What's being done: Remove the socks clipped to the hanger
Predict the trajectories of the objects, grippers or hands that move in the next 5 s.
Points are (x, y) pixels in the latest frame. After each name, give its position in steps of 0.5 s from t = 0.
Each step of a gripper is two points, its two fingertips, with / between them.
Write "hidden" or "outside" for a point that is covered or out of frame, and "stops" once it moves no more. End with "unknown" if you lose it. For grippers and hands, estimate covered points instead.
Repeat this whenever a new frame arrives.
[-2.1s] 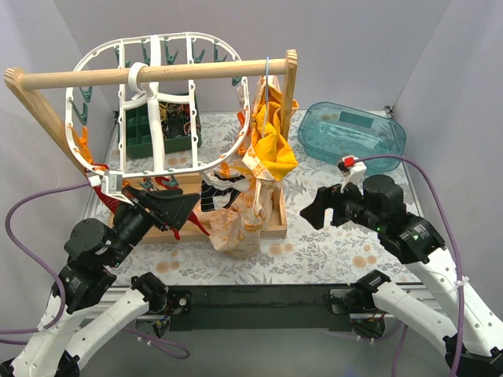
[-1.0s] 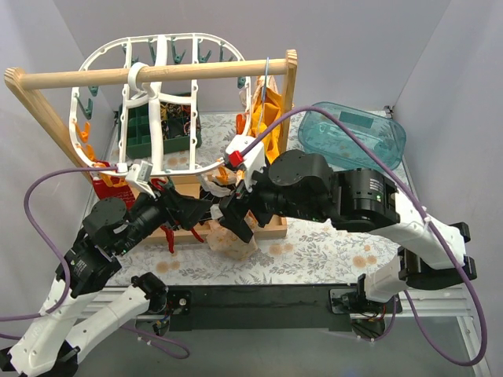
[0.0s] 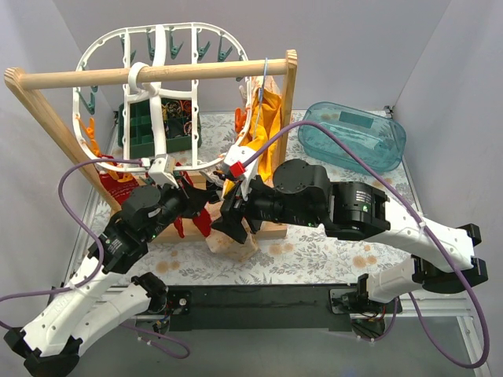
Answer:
black and white striped sock: (214, 188) (208, 196) (212, 187) (208, 188) hidden (221, 169) (215, 181) (211, 190) (205, 194) (201, 196) (206, 207)
black and white striped sock: hidden hidden (222, 174) hidden hidden (235, 159) (229, 170) hidden hidden hidden hidden
white oval clip hanger: (161, 97) (160, 107) (160, 93) (158, 95) (157, 102) (156, 86) (152, 96) (154, 102) (154, 104) (157, 105) (158, 106)
robot's left gripper: (209, 192)/(209, 192) (198, 195)/(211, 197) (208, 199)/(215, 200) (201, 200)/(214, 201) (194, 199)/(208, 200) (215, 191)/(229, 192) (211, 193)/(220, 194) (193, 200)/(200, 204) (185, 199)/(193, 202) (182, 196)/(189, 196) (189, 191)/(198, 190)
robot's right gripper: (210, 227)/(222, 201) (206, 236)/(215, 207) (244, 231)/(249, 193) (198, 246)/(204, 212) (192, 223)/(208, 199) (220, 202)/(239, 185) (222, 202)/(241, 185) (218, 200)/(238, 182) (205, 194)/(226, 175) (205, 188)/(210, 183) (204, 202)/(205, 201)

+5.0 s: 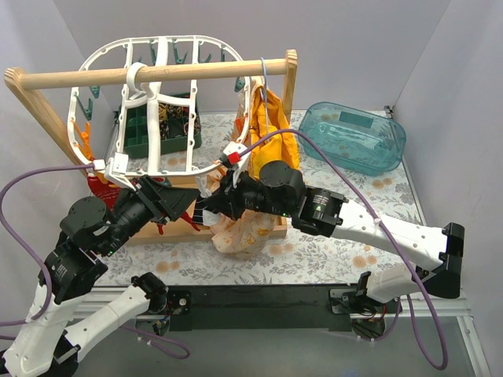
black and white striped sock: (206, 207) (205, 215) (208, 217) (210, 218) (208, 220) (204, 223) (207, 232) (207, 232) (208, 231) (211, 229) (212, 228)
white oval clip hanger: (158, 106) (163, 111) (175, 106) (179, 105) (174, 110) (167, 115) (165, 114) (159, 113) (154, 114) (150, 112) (150, 111)
robot's left gripper: (188, 191)/(197, 190) (193, 186)/(201, 185) (205, 183)/(212, 180) (208, 179)/(211, 177) (198, 198)/(203, 200) (200, 215)/(206, 222) (206, 227)/(206, 227) (207, 230)/(207, 230) (208, 231)/(208, 231) (215, 228)/(215, 228) (215, 226)/(215, 226)
robot's right gripper: (204, 201)/(205, 200) (204, 210)/(204, 210) (204, 212)/(204, 212) (205, 212)/(205, 211) (204, 214)/(204, 214) (199, 214)/(199, 212) (194, 215)/(199, 204) (184, 203)/(196, 191) (192, 204)/(207, 192) (187, 195)/(202, 187) (184, 193)/(196, 187)

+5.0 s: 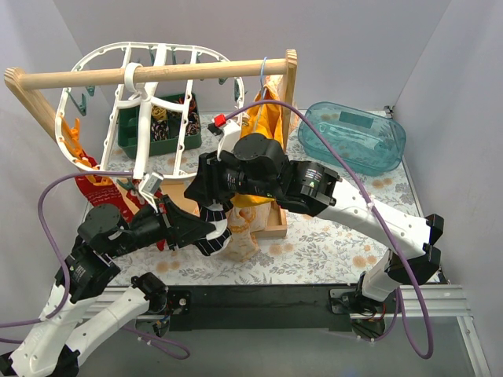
black and white striped sock: (212, 228) (211, 229) (209, 230) (208, 236) (207, 242) (204, 240) (208, 236) (229, 202) (284, 132) hidden hidden
robot's left gripper: (215, 226)/(215, 226) (213, 228)/(213, 228) (212, 232)/(212, 232) (213, 238)/(213, 238) (210, 240)/(210, 240) (204, 243)/(204, 243) (207, 226)/(208, 239) (189, 194)/(195, 199) (190, 196)/(197, 199) (197, 203)/(206, 206) (193, 208)/(200, 211)
robot's right gripper: (184, 193)/(196, 187) (186, 190)/(192, 187) (186, 191)/(192, 189) (184, 187)/(193, 183) (184, 206)/(204, 190) (210, 248)/(213, 219) (207, 245)/(207, 245) (209, 211)/(209, 211) (286, 138)/(286, 138) (357, 116)/(357, 116) (356, 148)/(357, 148)

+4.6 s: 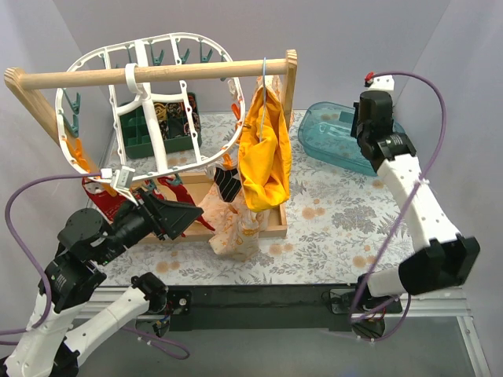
black and white striped sock: (226, 182) (226, 182) (226, 182) (226, 182) (226, 182) (226, 182) hidden (221, 182) (218, 181) (215, 189) (219, 205)
robot's left gripper: (194, 206)/(201, 209) (194, 207)/(202, 210) (201, 204)/(209, 206) (201, 207)/(210, 209) (193, 206)/(202, 207) (160, 201)/(168, 203) (150, 204)/(158, 206) (149, 205)/(158, 206) (162, 207)/(170, 209) (190, 207)/(200, 210) (201, 207)/(211, 209)
robot's right gripper: (363, 123)/(363, 123) (353, 152)/(360, 153) (347, 145)/(373, 148) (310, 145)/(341, 139) (268, 197)/(282, 171) (199, 229)/(215, 202) (213, 202)/(236, 188) (227, 187)/(257, 174) (228, 187)/(230, 186) (222, 188)/(222, 188) (214, 205)/(214, 205)

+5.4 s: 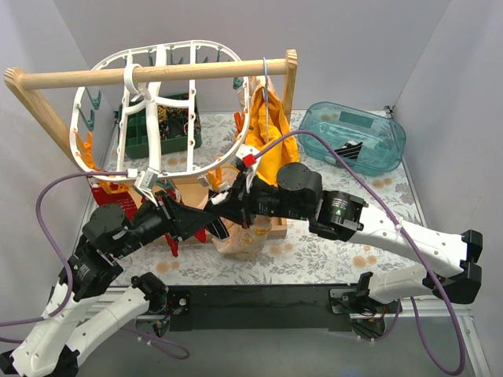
black and white striped sock: (218, 213) (214, 217) (217, 223) (219, 225) (216, 228) (209, 230) (207, 227) (209, 223) (207, 220) (221, 190) (270, 148)
robot's left gripper: (211, 213)/(213, 214) (212, 217)/(212, 217) (215, 223)/(215, 223) (218, 225)/(218, 225) (214, 230)/(214, 230) (206, 233)/(206, 233) (206, 229)/(206, 229) (208, 226)/(208, 226) (209, 226)/(209, 226) (194, 217)/(200, 224) (188, 217)/(196, 221)
robot's right gripper: (210, 210)/(210, 210) (208, 197)/(223, 175) (198, 196)/(217, 176) (201, 187)/(212, 175) (207, 179)/(208, 178) (204, 184)/(216, 172) (217, 217)/(233, 186) (215, 254)/(217, 221) (203, 250)/(204, 238) (209, 235)/(209, 235) (255, 157)/(255, 157)

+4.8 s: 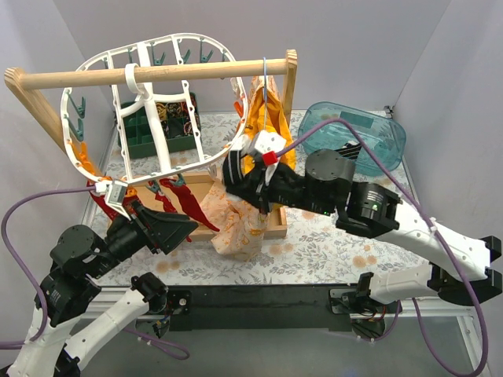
black and white striped sock: (237, 163) (335, 119) (360, 132) (346, 136) stops
robot's left gripper: (188, 217)/(196, 222) (190, 217)/(199, 221) (191, 217)/(199, 221) (178, 219)/(186, 221) (166, 217)/(176, 217) (166, 218)/(175, 218) (165, 219)/(173, 218) (158, 222)/(166, 220) (150, 227)/(157, 225) (154, 228)/(161, 226) (159, 229)/(166, 227)
robot's right gripper: (227, 187)/(227, 187) (335, 117)/(335, 117) (354, 135)/(354, 135) (335, 144)/(347, 149) (325, 150)/(347, 155) (313, 154)/(339, 148) (300, 175)/(313, 151) (233, 202)/(238, 171) (181, 225)/(200, 199) (189, 222)/(204, 207) (193, 217)/(193, 217)

